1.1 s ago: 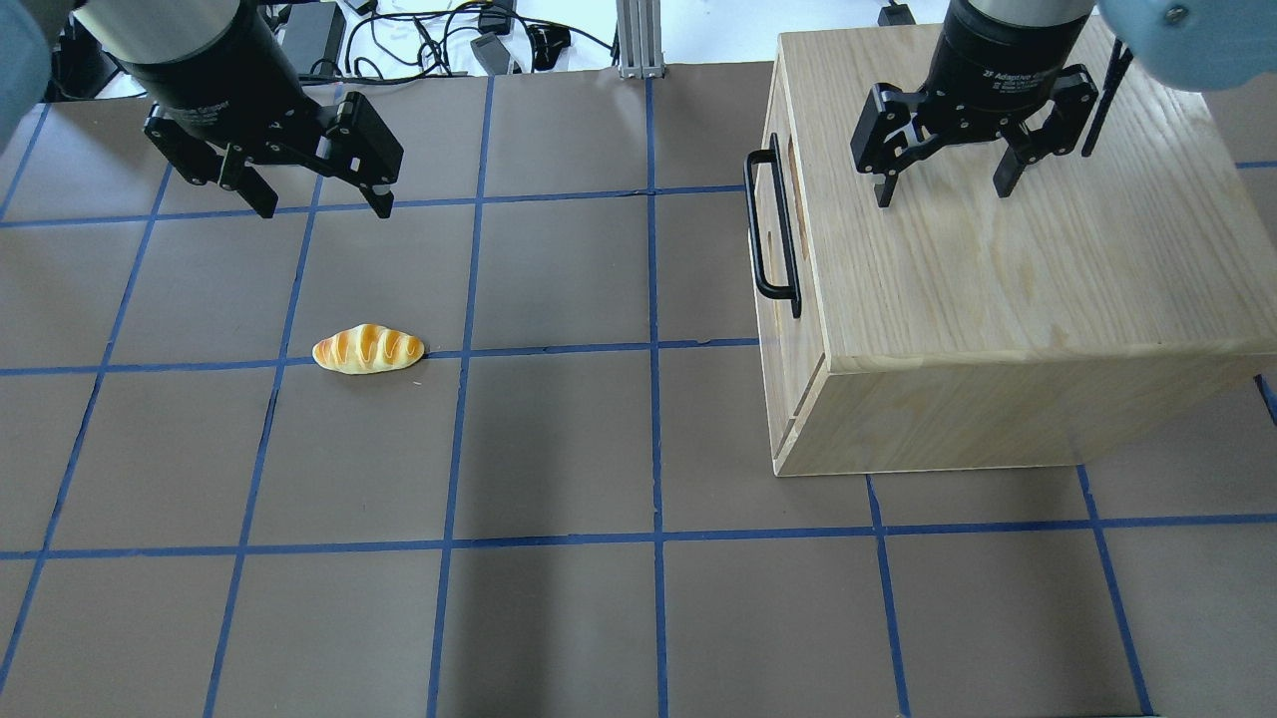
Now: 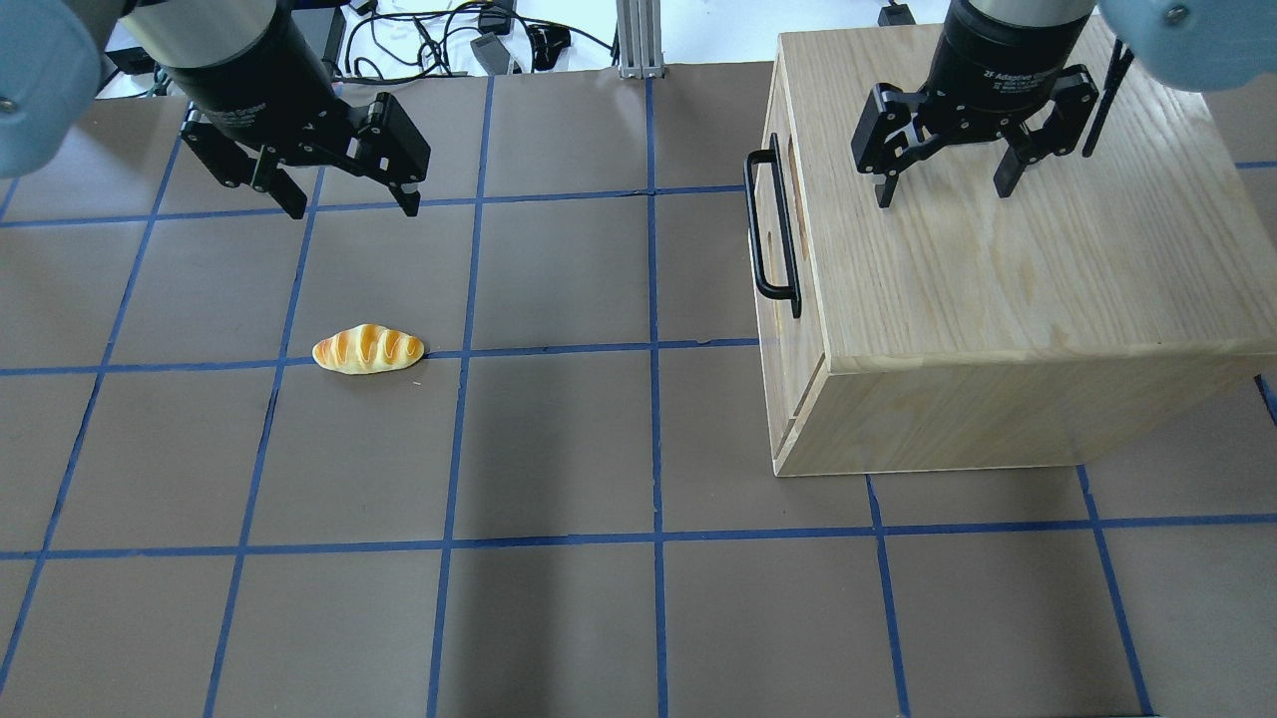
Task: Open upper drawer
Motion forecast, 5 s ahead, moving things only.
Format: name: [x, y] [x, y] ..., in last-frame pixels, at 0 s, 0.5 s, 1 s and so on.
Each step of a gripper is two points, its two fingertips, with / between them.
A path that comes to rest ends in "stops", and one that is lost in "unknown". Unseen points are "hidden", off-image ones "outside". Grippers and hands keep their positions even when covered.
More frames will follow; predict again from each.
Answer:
wooden upper drawer with black handle: [950, 239] [950, 239] [950, 239] [950, 239] [950, 239] [950, 239] [950, 239] [949, 239] [942, 239] [926, 240] [909, 241]
robot's left gripper: [305, 210]/[410, 208] [466, 190]/[556, 156] [609, 205]/[694, 169] [649, 220]/[732, 188] [657, 225]/[738, 194] [677, 231]/[757, 198] [680, 245]/[759, 214] [679, 251]/[758, 221] [674, 251]/[752, 225] [657, 245]/[736, 224] [616, 239]/[695, 220]

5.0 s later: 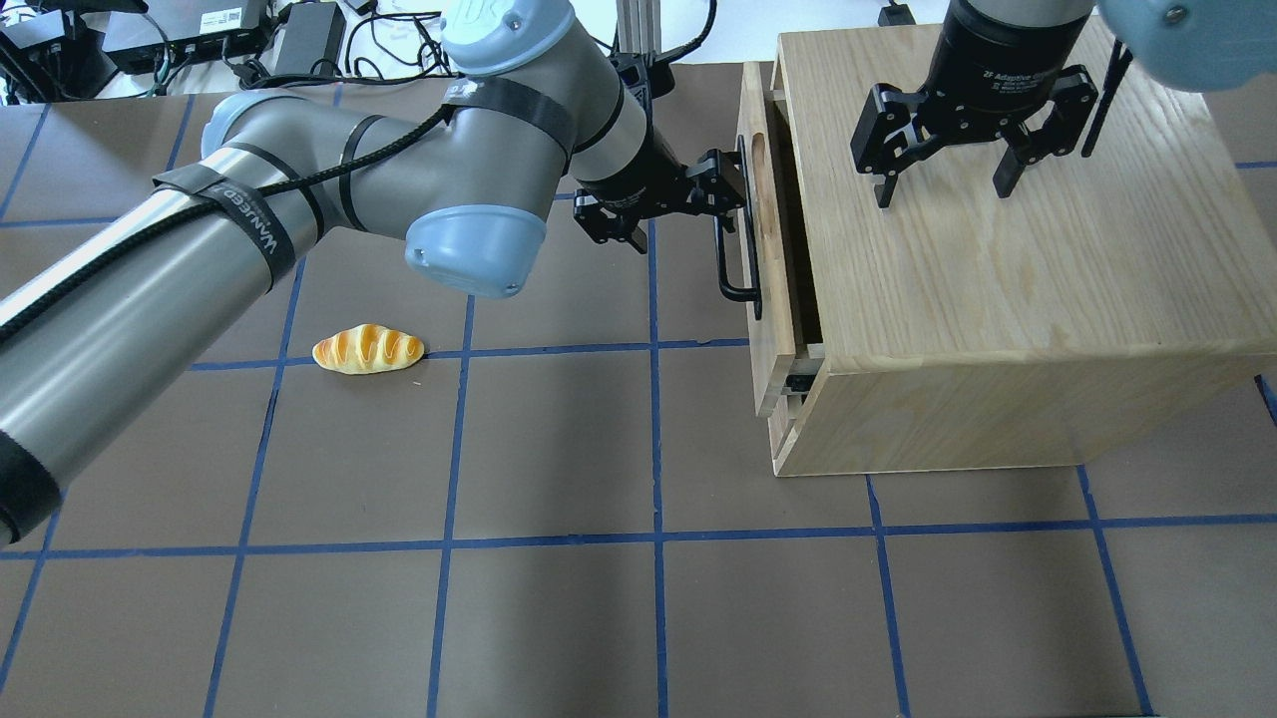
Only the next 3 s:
wooden upper drawer with black handle: [914, 241] [818, 243] [774, 244] [732, 246] [692, 247] stops
robot's left gripper: [619, 240]/[698, 221] [558, 231]/[635, 212] [506, 226]/[582, 207] [449, 233]/[526, 217] [409, 234]/[489, 217] [328, 225]/[417, 210] [219, 203]/[327, 201]

